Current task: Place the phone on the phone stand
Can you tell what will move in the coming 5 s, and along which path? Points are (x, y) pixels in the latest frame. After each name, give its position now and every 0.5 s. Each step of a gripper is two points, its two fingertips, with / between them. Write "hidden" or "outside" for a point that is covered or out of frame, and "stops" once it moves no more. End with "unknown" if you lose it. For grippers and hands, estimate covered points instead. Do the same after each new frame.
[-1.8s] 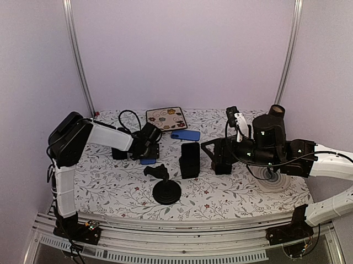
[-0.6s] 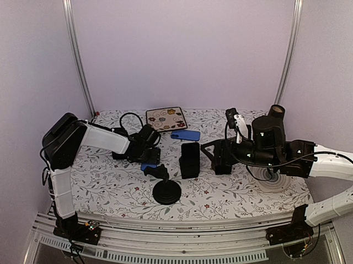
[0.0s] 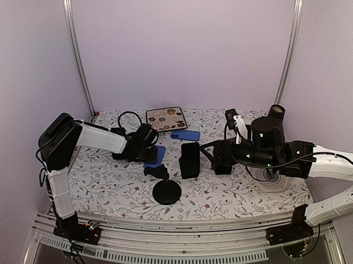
blue phone with black screen: (155, 157) (155, 157) (155, 157) (155, 156) (154, 153) (151, 143) (157, 142) (167, 149) (169, 162) stops
robot's left gripper: (144, 156)/(156, 157) (146, 156)/(162, 159) (148, 155)/(164, 159) (150, 154)/(163, 158) (148, 150)/(161, 153) (145, 142)/(158, 145) (145, 127)/(160, 132) (153, 121)/(165, 126) (150, 120)/(163, 124) (149, 140)/(169, 142) (153, 154)/(173, 155)
robot's right gripper: (201, 148)/(220, 144) (201, 148)/(220, 144) (201, 150)/(221, 145) (201, 150)/(221, 145) (200, 151)/(219, 147) (190, 139)/(209, 138) (174, 117)/(190, 122) (164, 114)/(176, 120) (168, 112)/(179, 119) (190, 99)/(204, 106) (207, 107)/(221, 114)

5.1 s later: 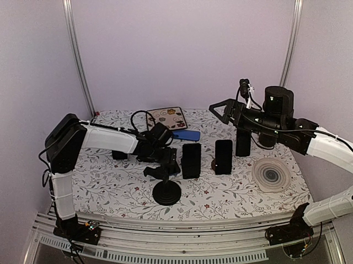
blue phone with black screen: (169, 162) (169, 162) (169, 162) (162, 161) stops
robot's left gripper: (155, 157)/(174, 159) (158, 160)/(177, 162) (158, 159)/(178, 161) (149, 159)/(168, 161) (149, 158)/(166, 160) (146, 161)/(165, 162) (147, 162)/(166, 163) (146, 162)/(165, 163) (146, 161)/(164, 163) (152, 158)/(169, 159) (151, 160)/(168, 163)
robot's right gripper: (210, 108)/(224, 114) (212, 113)/(225, 119) (212, 114)/(225, 120) (211, 118)/(225, 123) (201, 118)/(217, 120) (210, 128)/(224, 130) (194, 116)/(211, 117) (199, 128)/(215, 130) (194, 118)/(211, 120) (192, 114)/(210, 114) (197, 116)/(214, 119)

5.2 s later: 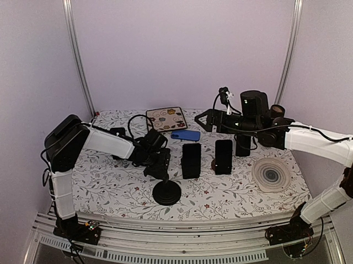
blue phone with black screen: (160, 161) (160, 161) (159, 160) (156, 156) (154, 149) (155, 142) (156, 136) (158, 132) (160, 131) (168, 123) (164, 142)
robot's left gripper: (151, 160)/(168, 163) (155, 159)/(168, 162) (153, 158)/(167, 162) (150, 153)/(164, 158) (148, 146)/(163, 150) (148, 138)/(163, 142) (150, 131)/(165, 135) (152, 129)/(167, 133) (152, 128)/(169, 133) (142, 114)/(159, 117) (144, 133)/(151, 139)
robot's right gripper: (196, 119)/(212, 121) (197, 122)/(213, 124) (195, 120)/(211, 123) (186, 115)/(202, 119) (176, 118)/(192, 122) (167, 115)/(181, 119) (164, 124)/(174, 130) (161, 123)/(166, 127) (162, 122)/(163, 123) (173, 110)/(174, 111) (165, 124)/(166, 124)

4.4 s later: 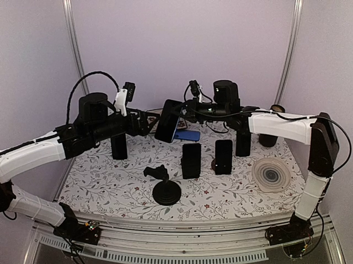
blue phone with black screen: (169, 121) (164, 140) (162, 151) (159, 153) (157, 153) (154, 154) (145, 148) (134, 138) (134, 139) (134, 139) (136, 141)
robot's left gripper: (142, 113)/(160, 117) (143, 131)/(151, 137) (152, 141)/(152, 146) (155, 147)/(154, 151) (156, 150)/(155, 153) (156, 153)/(155, 154) (143, 143)/(143, 144) (132, 134)/(132, 135) (133, 136)/(134, 136) stops
robot's right gripper: (172, 111)/(173, 112) (166, 122)/(167, 122) (162, 139)/(163, 139) (160, 140)/(160, 139) (156, 142)/(157, 141) (155, 143)/(158, 140) (161, 151)/(176, 143) (161, 176)/(178, 169) (157, 179)/(175, 172) (163, 179)/(180, 174) (174, 177)/(183, 174)

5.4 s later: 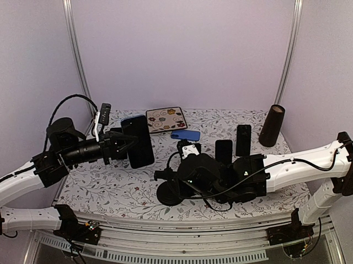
blue phone with black screen: (138, 142) (139, 147) (139, 152) (139, 153) (139, 153) (140, 153) (141, 152) (143, 152) (145, 154) (147, 157) (149, 159)
black round-base phone stand: (169, 186) (167, 187) (163, 187) (158, 190) stops
robot's left gripper: (137, 139)/(137, 139) (140, 144)/(140, 145) (139, 150)/(139, 151) (138, 150)/(138, 151) (138, 151)/(138, 152) (138, 151)/(138, 152) (141, 150)/(140, 151) (144, 152)/(144, 152) (143, 150)/(142, 151) (146, 154)/(146, 155) (147, 156)/(147, 157)
robot's right gripper: (174, 177)/(181, 175) (175, 176)/(180, 175) (170, 175)/(174, 174) (163, 174)/(166, 172) (161, 174)/(168, 170) (168, 178)/(178, 170) (174, 177)/(185, 166) (171, 173)/(178, 166) (169, 177)/(174, 171) stops

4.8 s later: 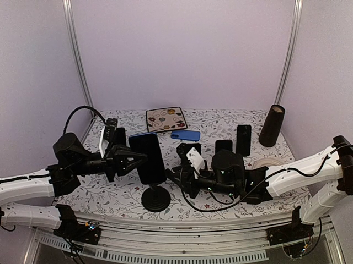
blue phone with black screen: (148, 159) (150, 161) (161, 170) (166, 174) (168, 178) (166, 180) (164, 177) (160, 178) (156, 174) (155, 169) (154, 165)
black round-base phone stand: (157, 191) (156, 193) (153, 195) (150, 201) (149, 203) (149, 205) (149, 205) (148, 202) (151, 195) (153, 189) (154, 186)
robot's left gripper: (147, 156)/(147, 157) (150, 159)/(149, 160) (162, 168)/(161, 169) (167, 173)/(167, 174) (168, 176)/(168, 177) (166, 178)/(166, 179) (164, 174)/(164, 175) (160, 175)/(159, 176) (156, 172)/(156, 173) (156, 167)/(156, 168) (153, 162)/(154, 162)
robot's right gripper: (168, 175)/(173, 170) (170, 171)/(171, 170) (168, 172)/(169, 171) (166, 175)/(167, 174) (166, 176)/(167, 175) (164, 177)/(166, 176) (164, 179)/(165, 177) (164, 178)/(165, 176) (165, 174)/(166, 173) (167, 170)/(169, 169) (168, 167)/(170, 166)

